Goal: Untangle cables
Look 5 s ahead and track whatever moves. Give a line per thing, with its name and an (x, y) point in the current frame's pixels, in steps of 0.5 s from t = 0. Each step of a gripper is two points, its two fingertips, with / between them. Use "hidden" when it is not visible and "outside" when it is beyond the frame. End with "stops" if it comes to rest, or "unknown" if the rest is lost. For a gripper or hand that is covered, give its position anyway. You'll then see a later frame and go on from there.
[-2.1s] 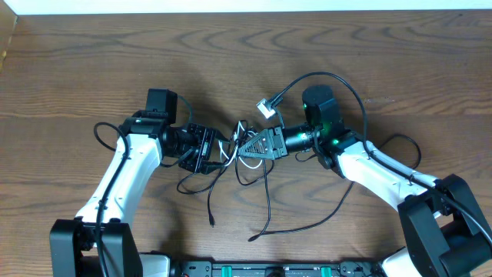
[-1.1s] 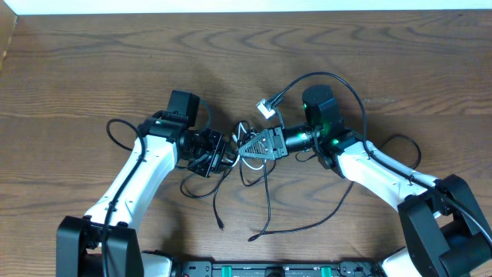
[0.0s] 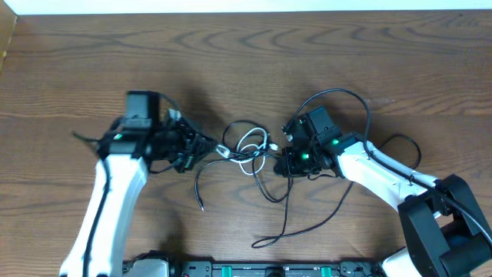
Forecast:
white cable: (249, 153) (240, 151) (230, 150) (226, 148) (238, 150) (238, 161) (239, 166) (253, 156) (255, 157) (252, 161) (255, 162)
black cable: (293, 178) (295, 175) (300, 172) (312, 170) (329, 166) (335, 164) (327, 164) stops
left gripper: (218, 144)/(217, 148) (180, 125)/(180, 130) (143, 125)/(144, 130) (120, 127)/(122, 132) (111, 131)/(115, 136) (111, 167)/(111, 174) (134, 173)/(132, 179) (183, 151)/(189, 162) (202, 142)/(209, 156) (212, 136)/(219, 153) (213, 135)/(221, 152)
right gripper: (276, 164)/(276, 170) (283, 161)/(283, 167) (295, 158)/(295, 166) (309, 155)/(311, 164) (333, 152)/(334, 160) (344, 148)/(343, 156) (332, 149)/(332, 155) (322, 146)/(321, 152) (312, 142)/(312, 149) (303, 140)/(303, 146) (305, 146)/(304, 153)

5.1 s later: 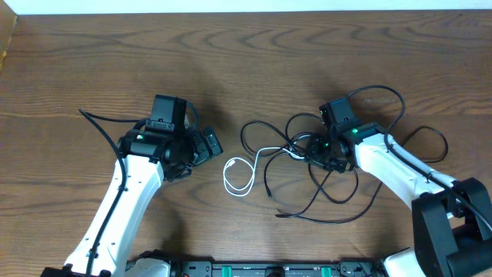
white cable: (256, 162) (260, 166) (258, 164) (258, 164) (258, 163) (257, 168) (257, 175) (261, 202) (260, 209) (258, 212) (255, 213)
black cable: (324, 165) (325, 166) (322, 167) (321, 167) (321, 166) (318, 170) (314, 174) (311, 185) (307, 189) (303, 192) (302, 191)
left gripper: (213, 135)/(221, 152) (213, 135)/(221, 152) (213, 135)/(221, 152) (213, 135)/(221, 152) (213, 135)/(221, 152) (213, 135)/(221, 152) (213, 135)/(221, 152) (213, 135)/(221, 152) (213, 135)/(221, 152) (222, 133)/(226, 149) (244, 169)/(244, 178)
right gripper: (306, 147)/(305, 155) (308, 148)/(307, 155) (310, 146)/(310, 153) (308, 151)/(308, 158) (307, 149)/(306, 157) (301, 150)/(302, 157) (294, 152)/(296, 158) (294, 167)/(297, 172) (288, 175)/(290, 180) (281, 179)/(283, 183) (280, 178)/(281, 182)

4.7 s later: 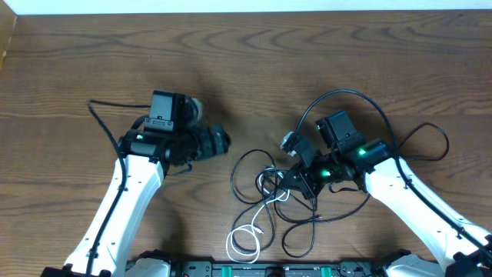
white cable: (257, 214) (254, 212) (251, 212) (251, 211) (253, 208) (257, 205) (260, 202) (260, 197) (262, 200) (268, 200) (274, 199)
black cable: (301, 193) (303, 189) (301, 190) (300, 189) (296, 184) (291, 179) (286, 174) (286, 174) (288, 171) (291, 169) (293, 166)
left gripper: (225, 132)/(228, 147) (257, 193)/(254, 199) (267, 186)/(264, 195) (266, 173)/(263, 180) (259, 166)/(256, 172) (251, 162)/(249, 168) (244, 158)/(241, 163) (244, 158)/(241, 163) (249, 155)/(248, 161) (253, 152)/(252, 157) (257, 148)/(256, 153)
right gripper: (279, 180)/(281, 185) (280, 176)/(281, 181) (274, 179)/(275, 184) (272, 181)/(273, 186) (278, 175)/(279, 179) (284, 166)/(286, 170) (291, 157)/(293, 161) (284, 142)/(285, 147) (280, 155)/(280, 159) (283, 167)/(285, 172) (288, 177)/(290, 183)

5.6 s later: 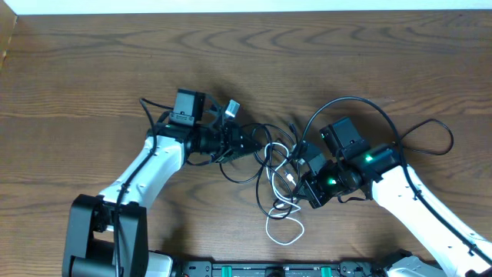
white cable: (281, 197) (281, 196) (282, 195) (282, 197) (282, 197) (281, 198) (283, 194) (291, 179) (301, 173) (276, 175) (260, 176)
black cable: (297, 162) (297, 163) (296, 165) (295, 166) (294, 166) (294, 166) (294, 167) (293, 168) (291, 168) (282, 169) (275, 169)
left gripper: (261, 144)/(261, 148) (262, 144)/(261, 148) (262, 145)/(261, 149) (261, 148)/(261, 152) (261, 149)/(260, 152) (261, 150)/(260, 153) (260, 151)/(259, 154) (253, 156)/(252, 160) (247, 157)/(246, 161) (230, 159)/(228, 163) (219, 160)/(217, 165)
right gripper: (294, 189)/(298, 195) (290, 189)/(292, 195) (285, 183)/(287, 189) (280, 162)/(281, 167) (275, 158)/(277, 164) (271, 155)/(273, 160) (276, 150)/(278, 155) (298, 136)/(299, 141) (342, 133)/(341, 138) (402, 123)/(406, 128) (420, 121)/(418, 129)

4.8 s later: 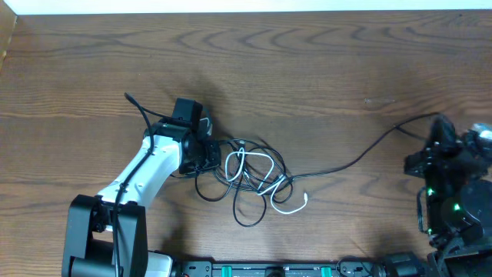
white cable: (260, 176) (263, 179) (271, 184) (275, 188) (282, 194) (283, 194) (285, 194) (289, 192) (292, 190) (295, 188) (302, 192)
black cable: (275, 169) (278, 169) (285, 167) (290, 169) (296, 173) stops
left gripper: (220, 160)/(218, 165) (224, 158)/(222, 163) (237, 155)/(236, 159) (247, 158)/(246, 163) (256, 163)/(255, 168) stops
right gripper: (439, 117)/(447, 122) (378, 132)/(375, 141) (306, 155)/(309, 163) (277, 170)/(283, 179) (277, 170)/(282, 179) (280, 167)/(283, 175) (282, 165)/(284, 172) (289, 161)/(291, 167) (295, 157)/(297, 163) (302, 153)/(304, 158) (338, 159)/(336, 182)

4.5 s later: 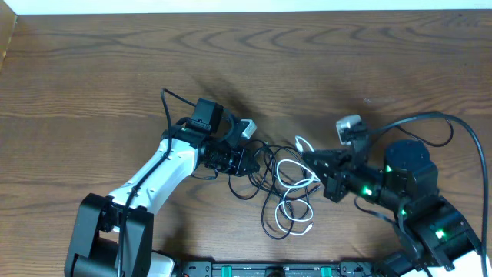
white cable: (295, 188) (302, 192) (295, 190) (293, 191) (293, 191) (298, 188) (326, 173) (354, 158) (380, 146) (362, 144) (323, 159)
right gripper: (302, 153)/(304, 158) (338, 159)/(336, 182) (358, 143)/(351, 167) (306, 167)/(310, 183) (280, 200)/(286, 215) (284, 203)/(298, 221) (342, 173)/(349, 186) (400, 144)/(399, 152) (453, 124)/(446, 127) (430, 119)/(423, 123) (360, 137)/(365, 139)

